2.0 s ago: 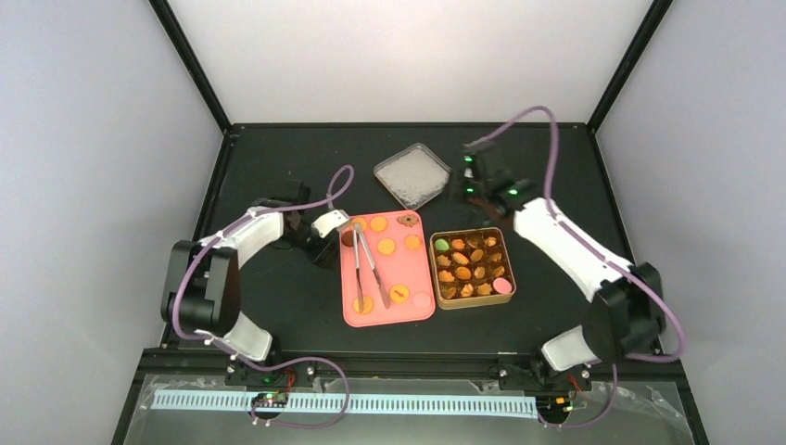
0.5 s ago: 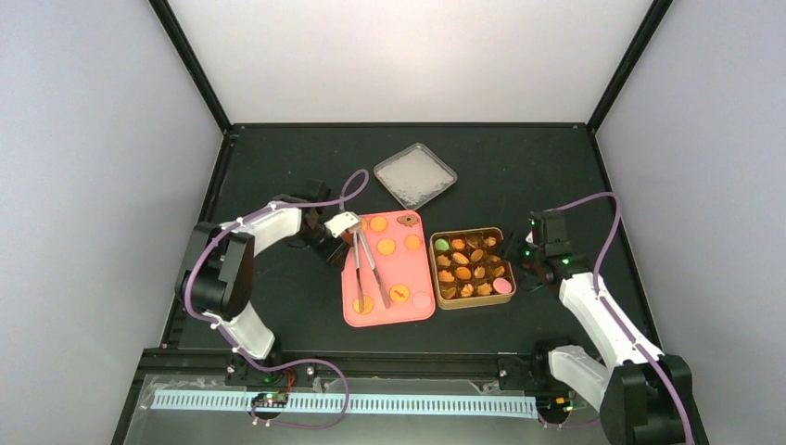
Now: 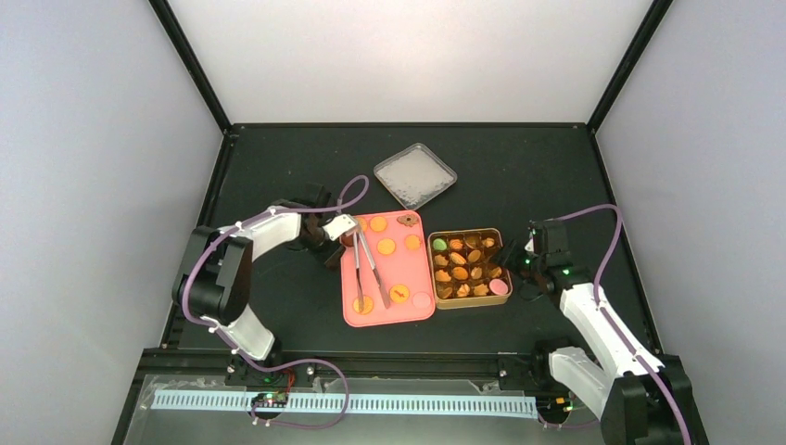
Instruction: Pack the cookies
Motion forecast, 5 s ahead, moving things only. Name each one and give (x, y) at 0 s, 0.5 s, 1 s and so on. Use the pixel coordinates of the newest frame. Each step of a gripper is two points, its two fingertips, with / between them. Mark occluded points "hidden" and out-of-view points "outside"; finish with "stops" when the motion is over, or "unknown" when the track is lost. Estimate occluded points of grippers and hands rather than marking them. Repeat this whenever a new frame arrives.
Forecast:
pink tray: (386, 268) (386, 268) (375, 269) (348, 273) stops
gold cookie tin: (469, 268) (469, 268) (469, 268) (469, 268) (469, 268) (460, 268) (443, 268) stops
left gripper: (335, 268)/(345, 256) (343, 270)/(352, 256) (332, 268)/(341, 253) (304, 261)/(314, 247) (306, 254)/(314, 240) (310, 240)/(317, 229) (308, 237)/(315, 227) (294, 241)/(302, 230) (279, 238)/(288, 226) stops
right gripper: (495, 258)/(505, 246) (491, 257)/(500, 250) (481, 255)/(490, 247) (458, 249)/(469, 238) (493, 247)/(507, 229) (489, 250)/(502, 232) (463, 217)/(475, 200) (442, 180)/(445, 167) (431, 188)/(431, 176) (439, 190)/(437, 178) (443, 194)/(441, 183)

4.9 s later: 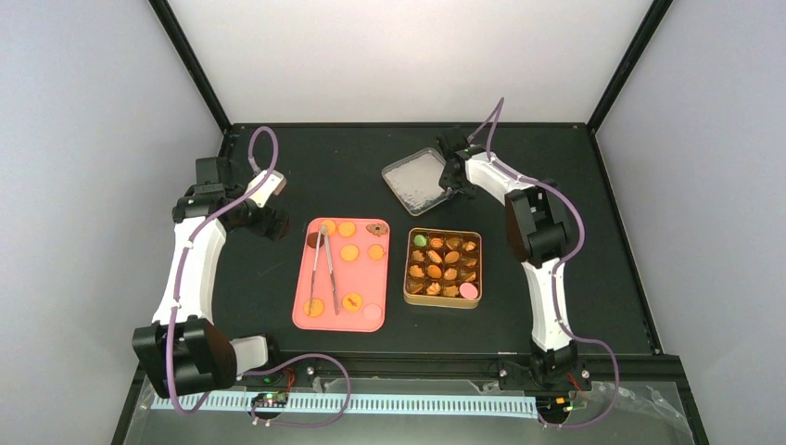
bear-print tin lid with silver underside: (421, 181) (418, 179) (413, 185) (410, 183) (401, 186) (386, 200) (374, 211) (374, 226) (379, 252) (397, 234) (413, 244)
left gripper: (280, 240)/(289, 227) (282, 242)/(290, 230) (290, 246)/(298, 234) (310, 229)/(317, 219) (327, 217)/(331, 209) (339, 219)/(339, 212) (349, 220)/(345, 215) (350, 225)/(344, 225) (356, 234)/(350, 244) (372, 220)/(367, 232) (379, 224)/(374, 236)
right gripper: (443, 194)/(441, 183) (442, 193)/(438, 181) (444, 189)/(439, 177) (446, 185)/(446, 175) (441, 186)/(443, 179) (429, 192)/(432, 185) (422, 197)/(424, 189) (432, 200)/(436, 188) (438, 206)/(451, 197) (428, 230)/(436, 232) (435, 239)/(443, 244)

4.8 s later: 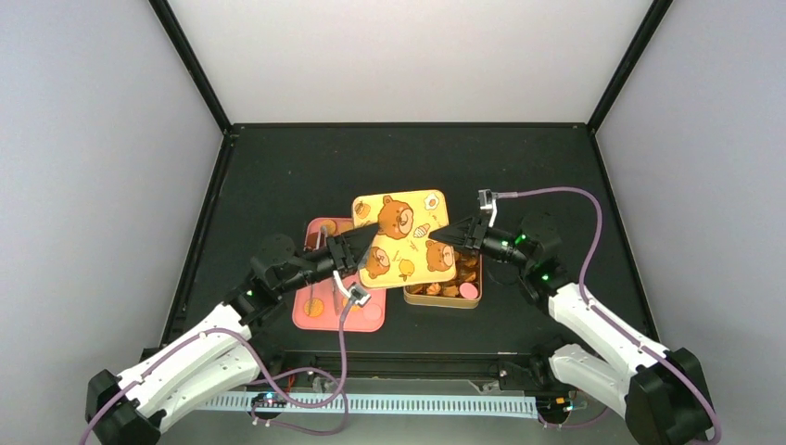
bear-print tin lid with silver underside: (404, 238) (431, 253) (442, 258) (429, 261) (423, 262) (419, 260) (413, 257) stops
left gripper: (379, 224)/(373, 235) (379, 226)/(375, 238) (376, 267)/(382, 262) (379, 289)/(389, 277) (387, 289)/(397, 277) (393, 291)/(402, 278) (397, 292)/(407, 281) (400, 293)/(410, 285) (399, 297)/(410, 289) (389, 292)/(401, 286) (361, 267)/(375, 259)
right gripper: (429, 235)/(436, 240) (448, 248)/(457, 252) (457, 253)/(466, 257) (465, 254)/(475, 252) (472, 254)/(485, 244) (466, 255)/(479, 246) (460, 257)/(473, 247) (455, 258)/(468, 244) (444, 251)/(459, 234) (437, 257)/(446, 236) (432, 257)/(441, 236)

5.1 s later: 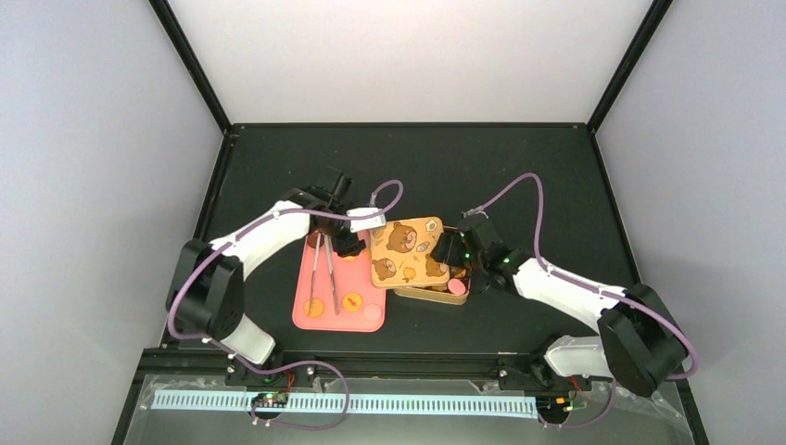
bear-print tin lid with silver underside: (409, 253) (414, 252) (419, 250) (420, 250) (420, 249) (420, 248) (425, 252) (429, 254) (432, 256) stops
left gripper: (350, 257)/(365, 248) (362, 259)/(375, 250) (373, 260)/(386, 252) (375, 259)/(387, 251) (376, 258)/(388, 251) (379, 259)/(392, 251) (382, 260)/(395, 253) (385, 261)/(397, 254) (386, 261)/(398, 255) (386, 262)/(399, 256) (376, 262)/(390, 256)
right gripper: (431, 256)/(441, 236) (434, 257)/(445, 238) (437, 258)/(449, 239) (435, 252)/(448, 233) (434, 246)/(449, 228) (437, 245)/(455, 232) (448, 260)/(463, 247) (455, 268)/(468, 254) (456, 266)/(469, 252) (461, 273)/(474, 261) (464, 252)/(476, 237)

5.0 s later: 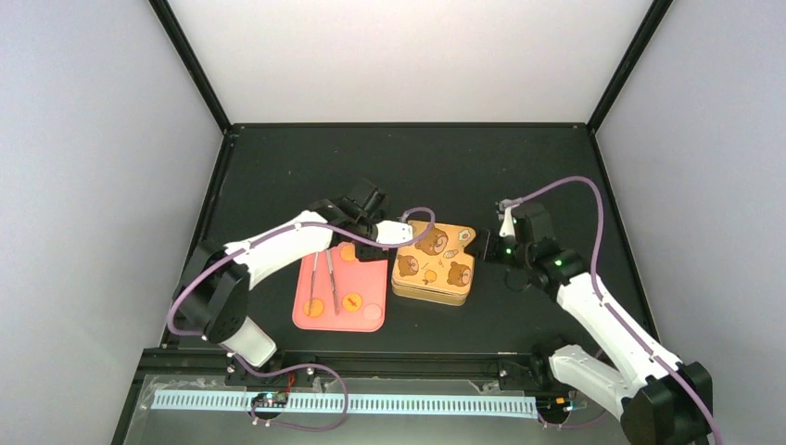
left gripper: (376, 262)/(389, 256) (382, 261)/(395, 254) (400, 278)/(414, 271) (402, 274)/(414, 268) (403, 271)/(415, 264) (405, 273)/(417, 266) stops
right gripper: (464, 251)/(476, 236) (456, 251)/(468, 231) (453, 256)/(468, 235) (457, 250)/(470, 231) (460, 245)/(472, 227) (462, 247)/(473, 231) (464, 250)/(474, 234) (466, 252)/(476, 236) (464, 253)/(476, 239) (456, 259)/(470, 247) (454, 271)/(468, 259)

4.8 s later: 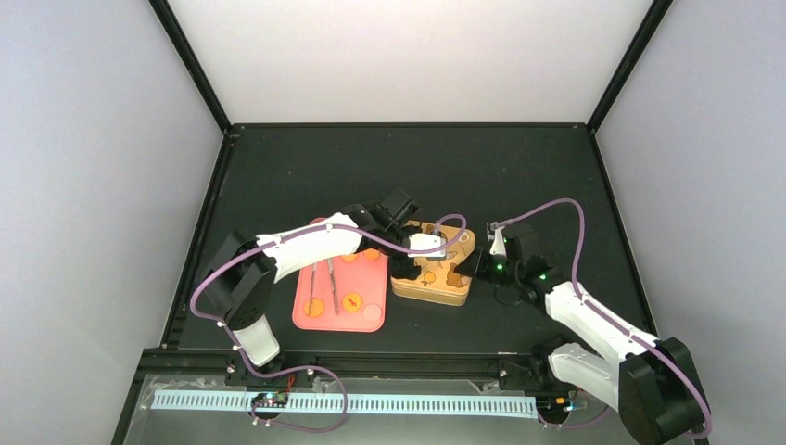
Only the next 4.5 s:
left gripper: (409, 280)/(421, 272) (404, 272)/(416, 264) (403, 271)/(415, 264) (398, 276)/(410, 269) (379, 273)/(392, 263) (333, 247)/(344, 235) (300, 239)/(307, 224) (294, 243)/(299, 227) (300, 243)/(303, 227) (306, 243)/(308, 227)
right gripper: (453, 270)/(468, 258) (455, 273)/(469, 260) (452, 258)/(467, 246) (451, 272)/(466, 259) (452, 267)/(466, 255) (476, 239)/(485, 223) (506, 237)/(512, 220) (518, 242)/(523, 227) (515, 236)/(520, 221) (513, 229)/(517, 214)

